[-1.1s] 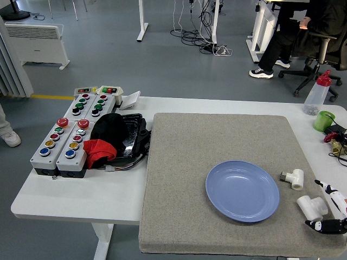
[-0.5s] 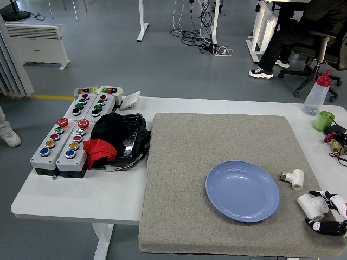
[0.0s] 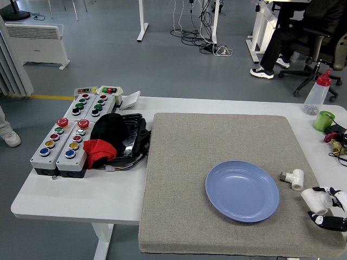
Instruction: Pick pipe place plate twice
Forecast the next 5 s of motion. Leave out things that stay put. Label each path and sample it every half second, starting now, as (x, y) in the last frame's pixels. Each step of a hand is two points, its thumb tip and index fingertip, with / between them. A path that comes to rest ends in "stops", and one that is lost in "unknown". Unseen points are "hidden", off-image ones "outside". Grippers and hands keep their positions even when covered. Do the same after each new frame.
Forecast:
large white pipe tee fitting: (317, 200) (292, 179) (265, 176) (249, 179) (249, 179) (249, 179) (249, 179) (249, 179) (249, 179) (249, 179) (251, 177)
white pipe tee with metal thread: (293, 179) (293, 179) (293, 179) (293, 179) (293, 179) (293, 179) (296, 178) (295, 170) (262, 169) (239, 197) (239, 197)
black and white robot hand: (309, 213)/(313, 188) (285, 192)/(289, 167) (263, 187)/(267, 156) (254, 186)/(261, 147) (285, 183)/(297, 149) (287, 187)/(294, 162) (292, 187)/(294, 169) (292, 179)/(293, 162) (260, 179)/(259, 159) (239, 209)/(233, 184) (235, 203)/(241, 161)

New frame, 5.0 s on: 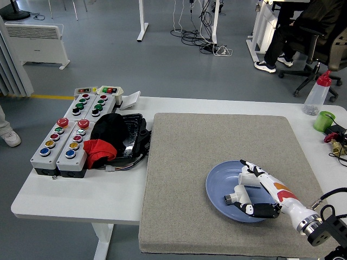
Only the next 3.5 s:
black and white robot hand: (235, 203)/(241, 161) (294, 154)/(312, 128) outside outside outside (346, 203)/(342, 174) (346, 204)/(339, 175) (346, 206)/(337, 177)

